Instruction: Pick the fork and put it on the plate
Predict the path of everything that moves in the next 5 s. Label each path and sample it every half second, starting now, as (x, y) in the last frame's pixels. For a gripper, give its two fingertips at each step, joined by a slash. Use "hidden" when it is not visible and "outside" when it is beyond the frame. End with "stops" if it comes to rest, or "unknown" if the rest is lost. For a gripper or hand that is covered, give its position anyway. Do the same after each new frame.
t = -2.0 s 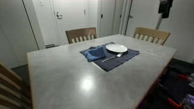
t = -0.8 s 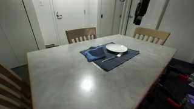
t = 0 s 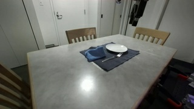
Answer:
gripper: (130, 24)/(134, 26) (120, 29)/(125, 33) (111, 35)/(117, 39) (110, 35)/(116, 40) (107, 41)/(114, 46) (107, 46)/(115, 51) (109, 52)/(117, 57) (111, 53)/(119, 58) (112, 55)/(120, 61) (113, 57)/(119, 62) (113, 57)/(116, 60)

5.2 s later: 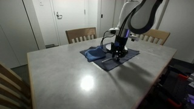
gripper: (113, 57)/(118, 61) (113, 58)/(120, 63) (113, 58)/(118, 62) (112, 54)/(120, 60) (113, 56)/(118, 60) (115, 58)/(116, 59) (114, 57)/(116, 59) (113, 57)/(117, 60) (114, 59)/(116, 61) (115, 60)/(116, 60) (115, 53)/(115, 54)

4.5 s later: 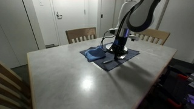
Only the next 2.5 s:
silver fork: (115, 59) (116, 54) (116, 49) (116, 46) (115, 47) (115, 48)
gripper: (115, 59)/(116, 60) (115, 53)/(115, 54) (115, 47)/(116, 47) (115, 47)/(115, 47) (113, 49)/(113, 49) (112, 48)/(113, 50)

